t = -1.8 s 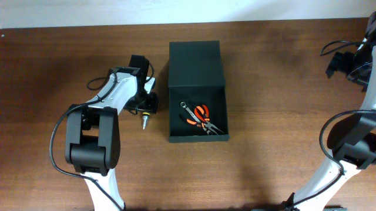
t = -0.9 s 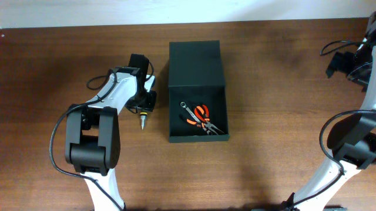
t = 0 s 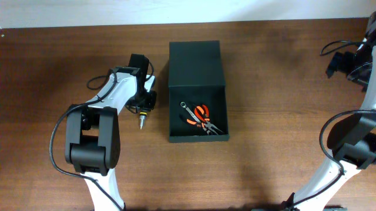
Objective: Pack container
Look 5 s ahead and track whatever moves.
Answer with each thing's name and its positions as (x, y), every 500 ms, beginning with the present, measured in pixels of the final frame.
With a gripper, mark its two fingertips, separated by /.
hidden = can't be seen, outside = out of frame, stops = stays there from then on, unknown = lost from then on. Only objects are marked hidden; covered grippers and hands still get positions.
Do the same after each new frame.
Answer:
yellow and black screwdriver: (143, 112) (143, 105) (148, 83) (172, 78) (194, 91) (194, 100) (193, 111) (192, 118) (192, 117) (191, 119) (186, 121)
robot's left gripper: (142, 107)/(150, 108) (142, 100)/(149, 101) (141, 74)/(149, 75) (177, 67)/(185, 70) (198, 84)/(205, 89) (195, 97)/(203, 102) (196, 105)/(202, 109) (194, 110)/(201, 114) (195, 108)/(202, 112) (193, 112)/(201, 116) (190, 108)/(205, 117)

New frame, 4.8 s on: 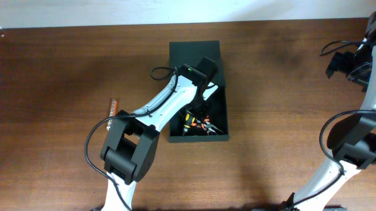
yellow and black screwdriver: (189, 121) (183, 120) (178, 120) stops
robot's left gripper: (191, 109)/(204, 117) (187, 96)/(206, 107) (172, 66)/(198, 77) (118, 70)/(149, 72) (92, 81)/(123, 75) (79, 135)/(107, 123) (90, 113)/(118, 111) (91, 111)/(118, 113) (95, 113)/(121, 115) (102, 116)/(127, 117) (103, 112)/(127, 114)

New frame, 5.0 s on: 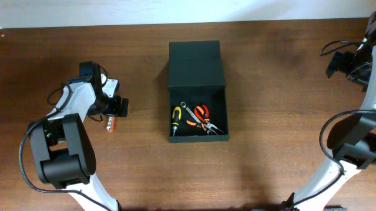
robot's left gripper: (103, 112)/(127, 114) (102, 112)/(126, 113) (103, 113)/(127, 113) (103, 115)/(128, 115) (105, 115)/(127, 115) (109, 115)/(120, 115) (112, 115)/(118, 115) (110, 106)/(114, 106) (101, 106)/(121, 106) (101, 109)/(121, 109) (99, 111)/(119, 110)

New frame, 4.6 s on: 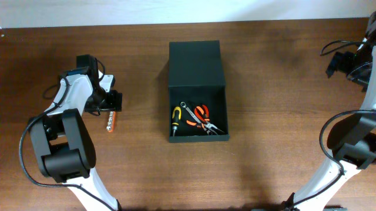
orange socket rail: (112, 115) (112, 115) (112, 115) (112, 115) (112, 115) (112, 115) (111, 115) (110, 115) (107, 103) (113, 83) (169, 87)
robot's left gripper: (102, 110)/(122, 109) (98, 113)/(118, 111) (100, 112)/(119, 112) (100, 114)/(120, 113) (102, 112)/(123, 112) (102, 113)/(123, 113) (108, 113)/(117, 113) (111, 113)/(115, 113) (110, 110)/(114, 110) (108, 78)/(112, 78) (181, 79)/(184, 81)

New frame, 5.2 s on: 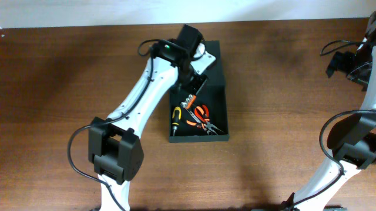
orange socket rail: (196, 94) (194, 100) (204, 104) (209, 101) (215, 108) (217, 110) stops
robot's left gripper: (198, 87)/(201, 89) (197, 94)/(200, 96) (203, 94)/(206, 97) (204, 99)/(207, 102) (202, 98)/(209, 104) (188, 58)/(208, 73) (122, 53)/(150, 49) (112, 58)/(140, 50) (140, 65)/(140, 65) (160, 73)/(160, 73) (170, 69)/(170, 69)
robot's right gripper: (330, 76)/(361, 88) (330, 76)/(361, 88) (330, 76)/(361, 88) (330, 76)/(361, 88) (330, 76)/(361, 88) (330, 76)/(361, 88) (330, 76)/(361, 88) (320, 59)/(346, 73) (290, 55)/(290, 55) (243, 72)/(243, 72) (239, 76)/(239, 76)

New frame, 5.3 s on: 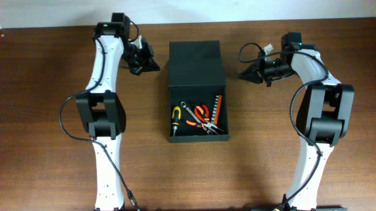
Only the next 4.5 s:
black box with hinged lid: (197, 92) (197, 92) (197, 92) (197, 92) (197, 92) (197, 92) (197, 87) (196, 78) (195, 71) (193, 74)
robot's left gripper: (161, 67)/(161, 67) (167, 74)/(167, 74) (168, 76)/(168, 76) (168, 80)/(168, 80) (172, 80)/(172, 80) (175, 81)/(175, 81) (176, 76)/(176, 76) (180, 69)/(180, 69) (184, 64)/(184, 64) (182, 57)/(182, 57)
robot's right gripper: (239, 76)/(239, 76) (239, 75)/(239, 75) (234, 77)/(234, 77) (231, 77)/(231, 77) (224, 81)/(224, 81) (221, 80)/(221, 80) (217, 74)/(217, 74) (214, 66)/(214, 66) (214, 62)/(214, 62) (216, 54)/(216, 54)

